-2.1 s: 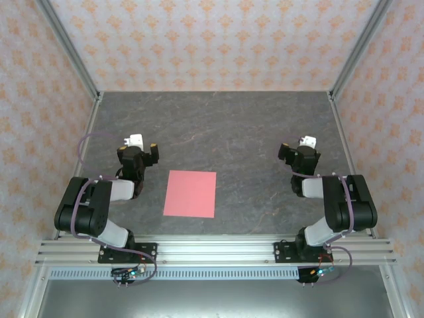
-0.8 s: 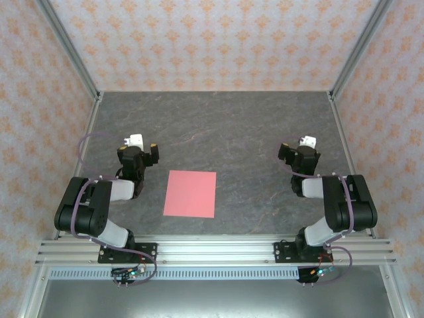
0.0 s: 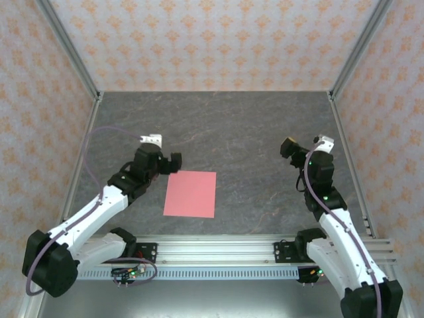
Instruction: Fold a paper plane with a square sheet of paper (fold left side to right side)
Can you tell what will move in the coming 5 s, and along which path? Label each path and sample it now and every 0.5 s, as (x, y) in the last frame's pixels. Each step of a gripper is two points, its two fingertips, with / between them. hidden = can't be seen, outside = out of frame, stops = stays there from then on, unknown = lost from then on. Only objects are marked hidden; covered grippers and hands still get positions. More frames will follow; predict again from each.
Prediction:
pink square paper: (190, 193) (190, 193) (191, 193) (207, 180) (217, 173) (218, 172) (218, 172) (219, 172) (220, 171) (218, 168) (222, 157)
robot's left gripper: (151, 153)/(176, 154) (178, 185)/(200, 191) (185, 189)/(207, 194) (199, 176)/(221, 180) (213, 165)/(234, 168) (195, 166)/(213, 162) (197, 175)/(214, 171) (198, 176)/(213, 172) (200, 176)/(215, 173) (192, 172)/(207, 167) (174, 159)/(187, 152)
robot's right gripper: (290, 139)/(312, 149) (275, 156)/(297, 164) (275, 158)/(297, 166) (275, 160)/(297, 167) (272, 162)/(294, 170) (240, 157)/(262, 164) (231, 157)/(253, 163) (221, 163)/(243, 167) (222, 164)/(238, 167) (217, 168)/(224, 169) (222, 155)/(227, 157)

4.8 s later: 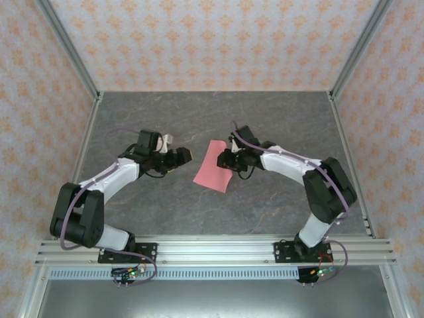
pink square paper: (217, 166) (229, 143) (225, 135) (226, 138) (226, 141) (227, 143) (227, 144) (225, 154) (223, 167) stops
robot's left gripper: (178, 166)/(192, 159) (180, 146)/(190, 140) (199, 130)/(205, 131) (208, 131)/(210, 134) (207, 134)/(209, 136) (206, 140)/(209, 143) (206, 143)/(207, 145) (209, 152)/(209, 152) (206, 172)/(206, 172) (205, 165)/(205, 165) (210, 161)/(216, 159)
robot's right gripper: (219, 164)/(224, 166) (227, 142)/(230, 143) (226, 136)/(228, 135) (228, 142)/(229, 140) (233, 140)/(235, 139) (234, 142)/(236, 141) (235, 140)/(238, 139) (242, 140)/(256, 140) (244, 158)/(251, 161) (231, 165)/(235, 167) (232, 168)/(236, 170)

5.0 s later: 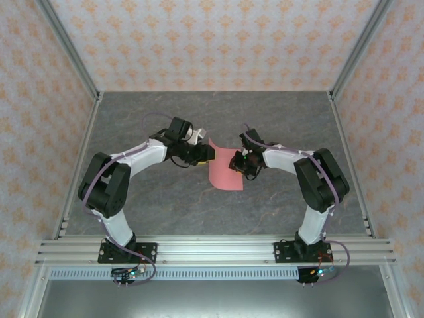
robot's left gripper: (210, 161)/(216, 158) (221, 162)/(227, 159) (224, 160)/(225, 160) (224, 161)/(224, 161) (216, 160)/(223, 157) (217, 168)/(226, 166) (218, 171)/(225, 169) stops
robot's right gripper: (232, 168)/(236, 170) (233, 163)/(240, 167) (227, 151)/(235, 156) (226, 157)/(228, 159) (232, 161)/(232, 161) (238, 164)/(238, 164) (239, 166)/(241, 166) (248, 156)/(255, 159) (249, 158)/(257, 161) (249, 163)/(256, 166) (248, 163)/(255, 166)

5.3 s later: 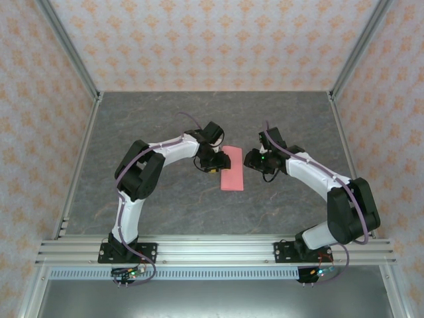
robot's left gripper: (218, 171)/(228, 170) (218, 172)/(228, 170) (218, 172)/(228, 170) (218, 172)/(228, 170) (218, 172)/(228, 170) (218, 172)/(228, 170) (218, 172)/(228, 170) (218, 172)/(228, 170) (216, 170)/(226, 169) (230, 169)/(234, 169) (224, 174)/(227, 173)
robot's right gripper: (247, 163)/(255, 166) (246, 164)/(254, 166) (245, 165)/(253, 167) (245, 165)/(252, 168) (243, 169)/(250, 171) (243, 169)/(250, 171) (240, 170)/(240, 170) stops

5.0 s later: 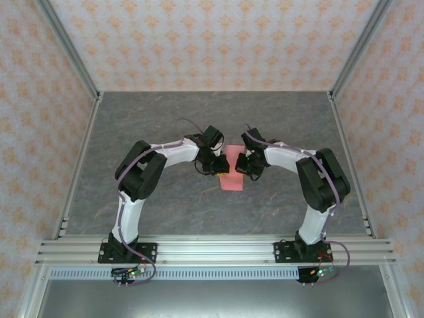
robot's left gripper: (224, 174)/(227, 173) (213, 172)/(215, 172) (230, 166)/(231, 165) (227, 166)/(228, 166) (217, 161)/(218, 161) (229, 162)/(230, 162) (228, 165)/(230, 165) (228, 165)/(230, 165) (228, 165)/(230, 165) (228, 176)/(230, 176) (229, 185)/(231, 185)
robot's right gripper: (240, 173)/(241, 173) (241, 173)/(241, 173) (241, 173)/(241, 173) (241, 173)/(241, 173) (241, 173)/(241, 173) (241, 173)/(241, 173) (240, 172)/(240, 173) (241, 157)/(241, 158) (237, 158)/(237, 158) stops

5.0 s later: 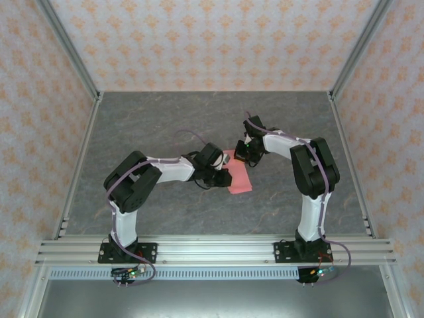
robot's left gripper: (229, 185)/(231, 185) (230, 194)/(232, 194) (228, 200)/(230, 200) (234, 185)/(237, 185) (234, 190)/(236, 190) (234, 196)/(236, 196) (229, 191)/(231, 191) (235, 178)/(238, 178) (235, 179)/(238, 179) (235, 180)/(237, 179) (231, 171)/(233, 170)
robot's right gripper: (237, 160)/(238, 160) (237, 160)/(238, 160) (237, 160)/(238, 160) (237, 160)/(238, 160) (237, 160)/(238, 160) (237, 161)/(238, 161) (240, 162)/(240, 162) (239, 162)/(241, 162) (244, 156)/(247, 157) (246, 191)/(247, 191) (247, 191)/(248, 191)

